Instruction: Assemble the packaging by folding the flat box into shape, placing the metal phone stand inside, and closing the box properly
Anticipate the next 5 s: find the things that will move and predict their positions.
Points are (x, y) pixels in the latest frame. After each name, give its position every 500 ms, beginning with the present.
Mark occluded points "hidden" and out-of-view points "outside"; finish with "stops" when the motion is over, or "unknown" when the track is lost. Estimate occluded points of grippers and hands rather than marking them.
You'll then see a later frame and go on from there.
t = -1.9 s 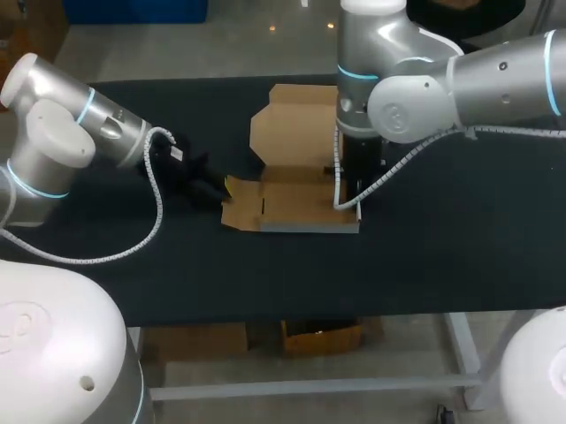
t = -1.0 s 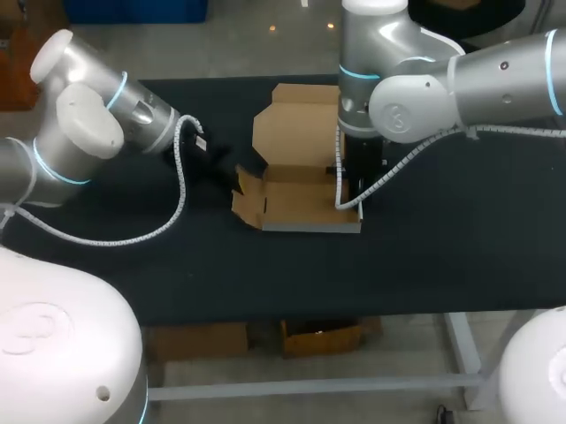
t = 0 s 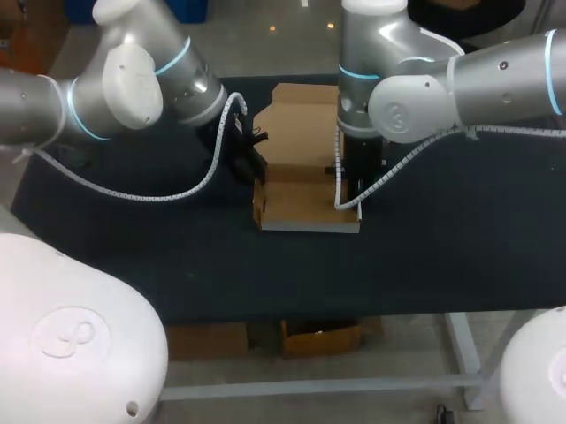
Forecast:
robot's left gripper: (257, 178) (253, 172) (226, 179) (206, 193) (211, 198) (222, 194) (236, 188) (251, 186) (260, 184) (263, 182) (264, 186)

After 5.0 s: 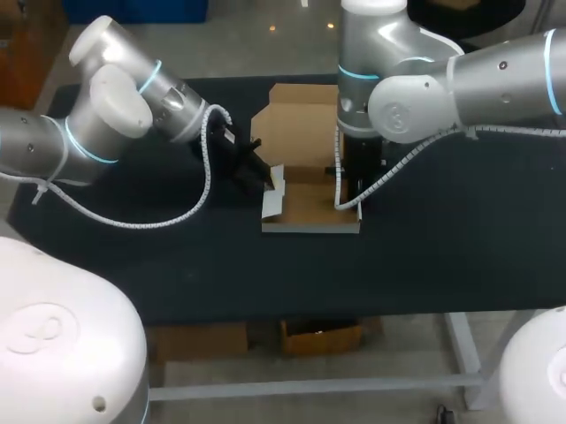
robot's left gripper: (264, 186) (267, 186) (268, 190) (264, 198) (264, 200) (264, 202) (264, 203) (263, 203) stops

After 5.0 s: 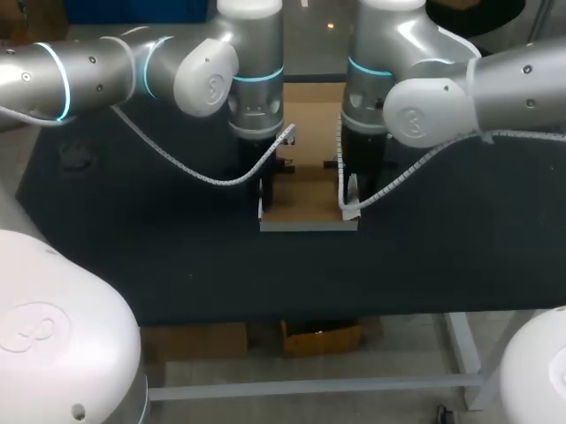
cardboard box: (310, 160) (310, 161) (309, 162) (309, 163) (309, 163) (308, 163) (307, 163) (305, 163) (304, 164) (301, 165) (298, 166)
robot's left gripper: (260, 202) (259, 202) (258, 203) (258, 204) (257, 204) (256, 203) (255, 203) (254, 203) (253, 203) (251, 205) (246, 206)
robot's right gripper: (357, 199) (364, 199) (366, 194) (372, 193) (370, 189) (379, 191) (400, 194) (411, 197) (413, 198) (435, 210) (437, 210)

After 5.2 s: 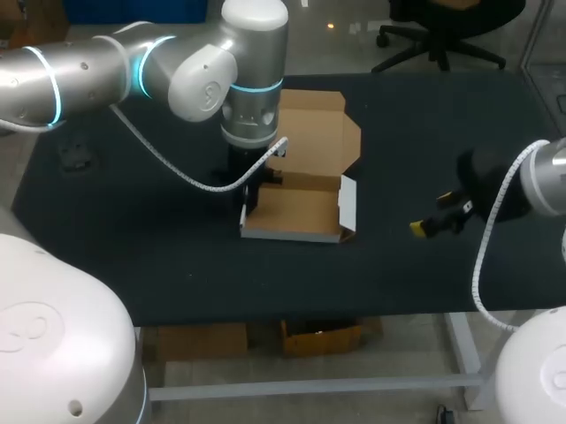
robot's left gripper: (244, 207) (242, 208) (241, 208) (245, 206) (238, 209) (238, 207) (233, 202) (225, 205) (237, 202) (239, 207) (239, 210)
robot's right gripper: (433, 213) (439, 218) (461, 217) (468, 217) (466, 216) (465, 216) (464, 215) stops

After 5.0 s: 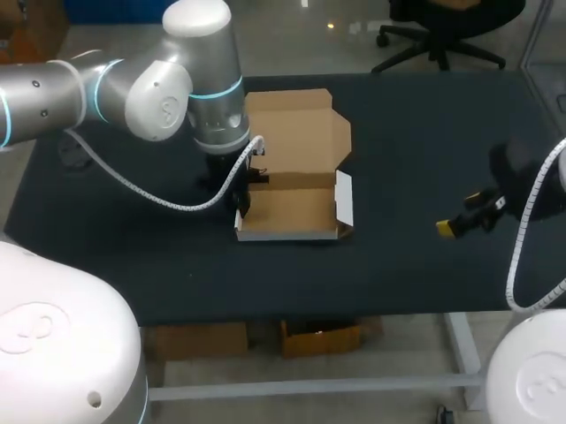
robot's right gripper: (460, 214) (459, 213) (459, 214) (460, 212) (457, 212) (457, 211) (443, 202) (424, 195) (420, 194) (406, 201) (404, 204)

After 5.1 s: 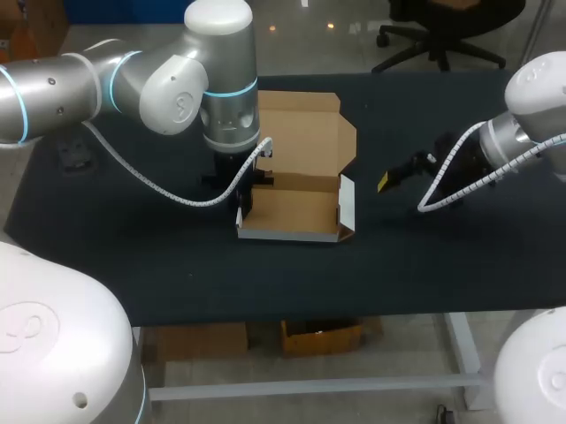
robot's right gripper: (401, 202) (389, 205) (375, 206) (366, 208) (362, 211) (354, 216) (350, 214) (347, 215) (349, 212) (347, 210) (342, 206)

